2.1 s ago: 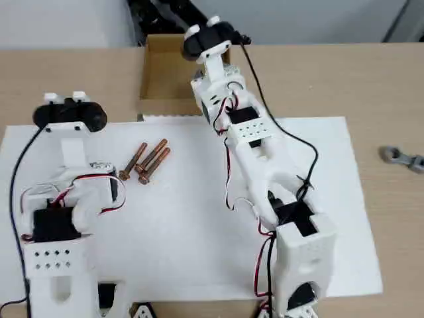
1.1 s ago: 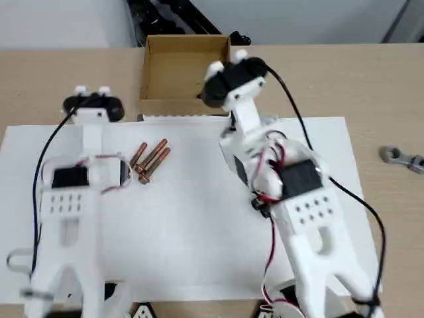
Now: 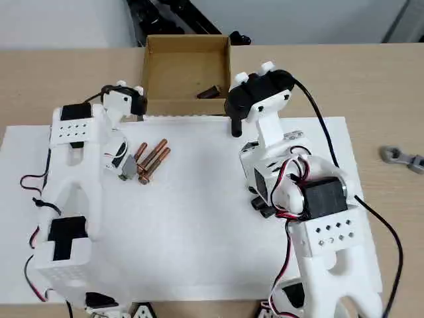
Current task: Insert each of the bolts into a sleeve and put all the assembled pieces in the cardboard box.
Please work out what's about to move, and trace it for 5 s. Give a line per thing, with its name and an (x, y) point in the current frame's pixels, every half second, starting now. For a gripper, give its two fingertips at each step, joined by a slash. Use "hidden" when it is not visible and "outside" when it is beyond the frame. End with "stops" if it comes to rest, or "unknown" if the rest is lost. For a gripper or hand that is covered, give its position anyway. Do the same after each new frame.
copper bolt: (133, 162) (133, 162) (133, 162) (130, 163) (126, 170) (135, 201) stops
left gripper: (109, 170)/(124, 180) (121, 170)/(136, 180) (124, 170)/(137, 178) (120, 168)/(126, 174) (109, 171)/(113, 178) (117, 197)/(117, 207) (118, 203)/(120, 213) (115, 187)/(127, 197) (113, 171)/(134, 180) (117, 197)/(140, 193) (121, 211)/(144, 200)
right gripper: (259, 164)/(277, 158) (259, 164)/(277, 158) (259, 164)/(277, 158) (259, 164)/(277, 158) (259, 164)/(277, 158) (266, 166)/(284, 160) stops

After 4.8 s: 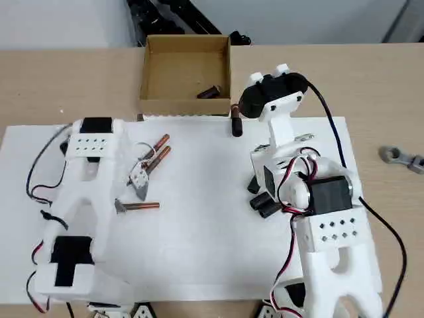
copper bolt: (135, 207) (136, 200) (136, 198) (136, 196) (133, 195) (125, 195) (115, 182) (101, 151) (93, 131) (88, 126) (85, 126)
copper bolt: (153, 151) (153, 151) (153, 151) (153, 151) (150, 152) (145, 154) (142, 156) stops
copper bolt: (154, 164) (154, 164) (154, 164) (154, 164) (151, 164) (146, 166) stops
black sleeve: (255, 184) (255, 184) (255, 184) (255, 184) (252, 185) (248, 185) stops
black sleeve: (260, 201) (260, 201) (260, 201) (260, 201) (257, 202) (252, 203) stops
black sleeve: (270, 209) (270, 209) (270, 209) (270, 209) (266, 210) (261, 211) stops
left gripper: (120, 213)/(144, 201) (122, 208)/(144, 198) (123, 204)/(144, 194) (126, 203)/(145, 192) (126, 202)/(139, 193) (121, 199)/(130, 195) (110, 182)/(120, 183) (96, 148)/(106, 148) (87, 132)/(98, 132) (83, 129)/(94, 129) (80, 129)/(91, 129)
right gripper: (268, 165)/(286, 160) (268, 165)/(286, 160) (268, 165)/(286, 160) (268, 165)/(285, 160) (267, 165)/(285, 160) (267, 165)/(285, 160) (266, 161)/(285, 157) (247, 146)/(269, 147) (270, 140)/(293, 145) (260, 154)/(282, 161) (242, 170)/(264, 176)

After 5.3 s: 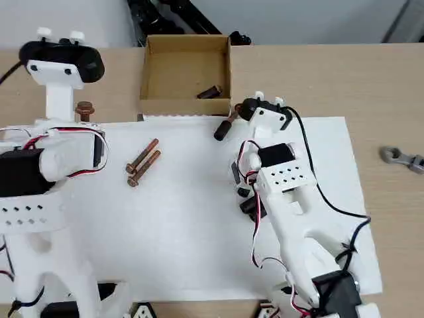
copper bolt: (85, 126) (86, 127) (86, 127) (86, 127) (86, 127) (81, 108) (108, 76) (143, 70) (166, 81) (183, 94) (179, 115)
black sleeve: (246, 185) (246, 185) hidden hidden (238, 172) (266, 158) (266, 149) (245, 152) (229, 167) (215, 178) (212, 173)
left gripper: (80, 129)/(91, 129) (81, 129)/(92, 129) (81, 129)/(92, 129) (81, 129)/(92, 129) (81, 129)/(92, 129) (76, 112)/(89, 111) (104, 78)/(118, 76) (138, 70)/(154, 69) (161, 82)/(178, 82) (179, 95)/(195, 96) (174, 113)/(190, 114)
right gripper: (236, 178)/(258, 183) (234, 183)/(256, 188) (234, 185)/(252, 190) (233, 180)/(249, 182) (232, 174)/(246, 174) (257, 160)/(275, 157) (257, 153)/(275, 148) (236, 156)/(254, 149) (220, 170)/(237, 161) (207, 180)/(223, 170) (204, 175)/(220, 165)

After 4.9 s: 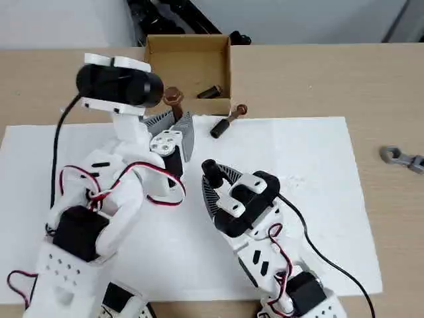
copper bolt: (178, 113) (182, 121) (185, 124) (193, 129) (180, 133) (193, 140) (183, 144) (184, 148) (193, 152) (193, 154) (200, 163)
black sleeve: (213, 173) (208, 175) (199, 183) (200, 184) (200, 180) (201, 180) (202, 180) (205, 177) stops
left gripper: (173, 111)/(189, 113) (177, 118)/(192, 119) (180, 121)/(195, 122) (188, 127)/(203, 127) (176, 133)/(189, 133) (187, 138)/(203, 139) (176, 140)/(193, 140) (176, 144)/(192, 144) (186, 148)/(201, 149) (186, 150)/(202, 151) (183, 150)/(212, 156)
right gripper: (204, 176)/(221, 166) (200, 178)/(216, 167) (193, 186)/(206, 174) (193, 185)/(207, 173) (192, 184)/(207, 171) (193, 183)/(209, 171) (193, 184)/(209, 171) (197, 180)/(213, 168) stops

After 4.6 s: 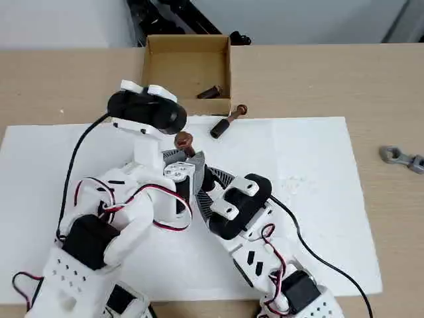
copper bolt: (193, 154) (202, 166) (210, 173) (232, 140) (229, 92) (212, 75) (199, 77) (193, 75) (190, 70) stops
black sleeve: (205, 177) (207, 175) (210, 172) (231, 138) (229, 92) (209, 76) (194, 78) (187, 76) (184, 70) stops
left gripper: (185, 150)/(201, 152) (183, 150)/(214, 157) (176, 155)/(219, 167) (110, 165)/(139, 170) (73, 170)/(93, 169) (75, 174)/(93, 173) (75, 176)/(94, 174) (76, 173)/(95, 172) (77, 168)/(98, 167) (86, 166)/(110, 164) (106, 156)/(125, 163)
right gripper: (197, 180)/(213, 168) (199, 178)/(215, 167) (202, 175)/(218, 164) (224, 143)/(239, 134) (221, 97)/(237, 90) (209, 82)/(224, 76) (205, 87)/(222, 82) (221, 106)/(239, 102) (249, 134)/(269, 131) (266, 180)/(286, 176) (266, 192)/(286, 188)

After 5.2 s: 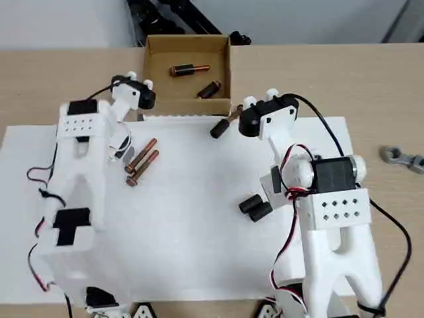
copper bolt: (140, 156) (138, 154) (136, 152) (136, 151) (128, 145) (122, 178) (126, 206) (131, 230) (132, 231) (132, 227) (131, 224)
left gripper: (111, 151)/(127, 163) (119, 151)/(131, 163) (125, 150)/(133, 161) (127, 151)/(134, 159) (118, 147)/(125, 155) (108, 184)/(113, 194) (110, 209)/(113, 219) (114, 227)/(115, 237) (111, 221)/(122, 226) (105, 210)/(130, 208) (103, 206)/(136, 197)

